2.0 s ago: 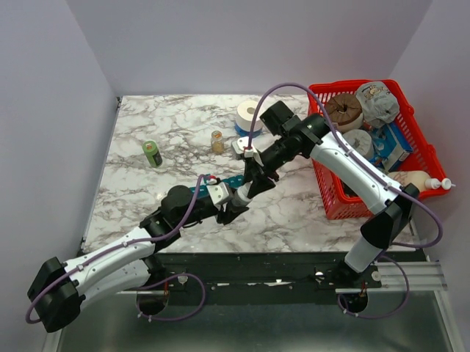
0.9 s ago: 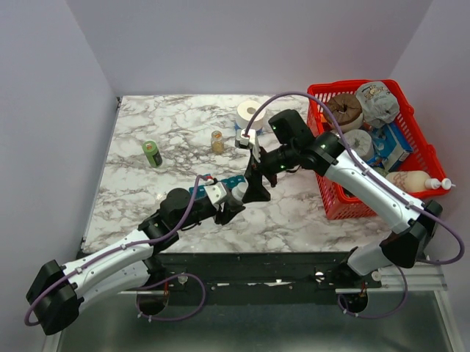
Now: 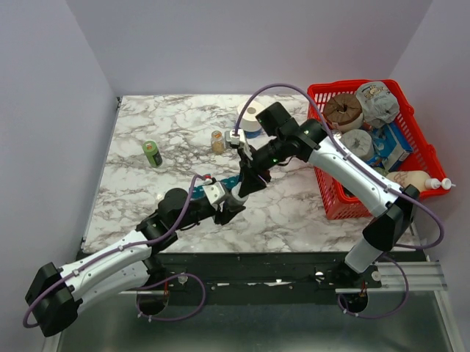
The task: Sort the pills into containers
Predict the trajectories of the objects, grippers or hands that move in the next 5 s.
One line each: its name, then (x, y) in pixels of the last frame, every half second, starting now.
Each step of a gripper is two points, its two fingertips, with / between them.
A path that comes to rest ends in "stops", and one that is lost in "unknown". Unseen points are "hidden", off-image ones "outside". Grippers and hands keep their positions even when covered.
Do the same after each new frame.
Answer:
white pill bottle: (236, 197) (239, 200) (239, 201) (232, 199) (207, 175) (173, 134) hidden (191, 145) (200, 159) hidden hidden
white bottle cap: (241, 190) (248, 191) (253, 213) (249, 210) (250, 207) stops
robot's left gripper: (238, 193)/(245, 206) (240, 199)/(246, 213) (240, 199)/(245, 213) (230, 198)/(237, 211) (209, 181)/(219, 192) (181, 133)/(189, 135) (189, 137)/(203, 147) (177, 142)/(191, 147) (204, 154)/(211, 167) (190, 164)/(199, 175) (195, 187)/(201, 198)
robot's right gripper: (239, 194)/(238, 186) (247, 200)/(238, 188) (250, 206)/(239, 183) (254, 189)/(253, 170) (257, 182)/(257, 163) (260, 186)/(259, 168) (260, 186)/(260, 168) (261, 186)/(261, 168) stops

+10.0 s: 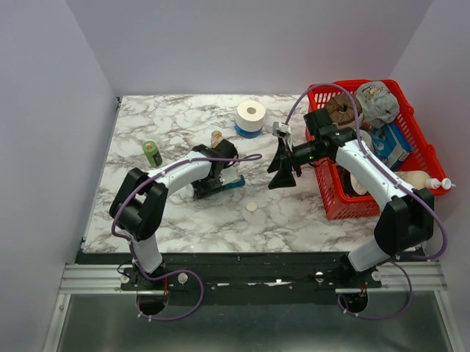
white pill bottle: hidden hidden hidden hidden hidden hidden (205, 181) (201, 188) (196, 190) (194, 189) (192, 187)
robot's left gripper: (192, 186)/(196, 198) (191, 186)/(196, 198) (192, 185)/(197, 197) (191, 187)/(197, 198) (191, 189)/(197, 200) (193, 181)/(202, 191) (209, 175)/(219, 187) (203, 179)/(213, 194) (196, 180)/(207, 193) (195, 179)/(207, 192) (191, 178)/(204, 190)
robot's right gripper: (269, 186)/(268, 171) (270, 185)/(269, 171) (270, 186)/(269, 171) (270, 185)/(269, 171) (271, 185)/(270, 171) (271, 185)/(270, 170) (277, 194)/(273, 168) (261, 213)/(251, 190) (257, 213)/(248, 191) (256, 213)/(249, 192) (255, 214)/(249, 197)

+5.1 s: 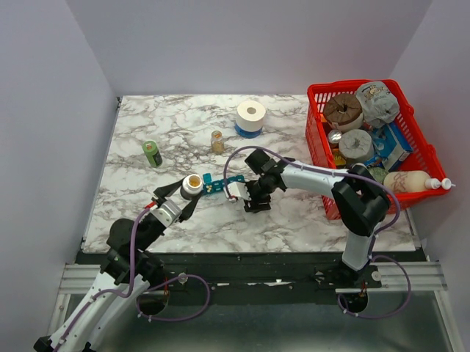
robot's right gripper: (254, 212)/(249, 198) (252, 206)/(250, 198) (257, 193)/(256, 184) (248, 181)/(248, 173) (245, 181)/(246, 171) (248, 187)/(249, 176) (251, 187)/(251, 176) (251, 188)/(251, 183) (250, 185)/(250, 185) (244, 206)/(244, 206) (239, 221)/(239, 221)

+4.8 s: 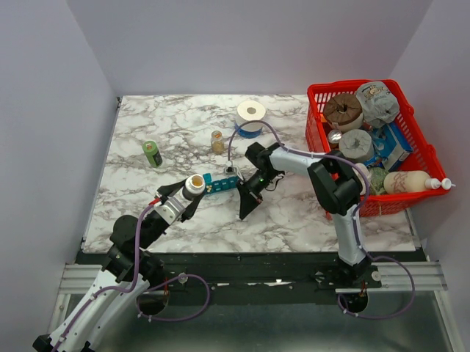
white pill bottle: (193, 187) (193, 187) (193, 187) (193, 187) (193, 187) (193, 187) (193, 187) (193, 187) (193, 187) (197, 188) (210, 192)
white bottle cap: hidden (239, 223) (239, 223) (240, 222) (241, 219) (242, 217) (243, 214) (240, 216) stops
robot's left gripper: (194, 179)/(206, 191) (194, 179)/(206, 191) (194, 179)/(206, 191) (194, 179)/(206, 191) (194, 179)/(206, 191) (194, 179)/(206, 191) (194, 179)/(206, 191) (194, 179)/(206, 191) (194, 179)/(206, 191) (199, 180)/(210, 193) (217, 188)/(225, 201)
robot's right gripper: (240, 218)/(240, 218) (240, 222)/(240, 222) (240, 223)/(240, 223) (240, 221)/(241, 221) (242, 218)/(242, 218) (243, 215)/(243, 215) (244, 212)/(244, 213) (245, 210)/(245, 210) (245, 207)/(245, 207) (248, 200)/(243, 186) (244, 183)/(233, 154)

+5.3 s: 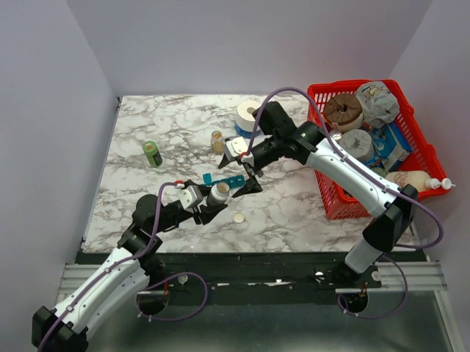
white pill bottle: (218, 194) (218, 194) (224, 195) (234, 197) (258, 195) (265, 196) stops
white bottle cap: (239, 218) (239, 218) (239, 218) (239, 218) (239, 218) (239, 218) (239, 218) (239, 218) hidden hidden (240, 174)
robot's left gripper: (220, 190)/(228, 204) (221, 190)/(228, 204) (221, 190)/(228, 204) (209, 180)/(224, 203) (211, 179)/(227, 198) (216, 193)/(231, 198) (220, 207)/(231, 206) (230, 210)/(238, 211) (234, 215)/(234, 215) (232, 196)/(232, 196) (239, 171)/(239, 171)
robot's right gripper: (232, 196)/(219, 169) (226, 202)/(214, 180) (222, 199)/(216, 186) (232, 200)/(228, 187) (262, 196)/(263, 185) (263, 198)/(265, 187) (262, 200)/(267, 177) (261, 184)/(266, 162) (261, 188)/(265, 166) (262, 186)/(262, 160) (247, 179)/(240, 153)

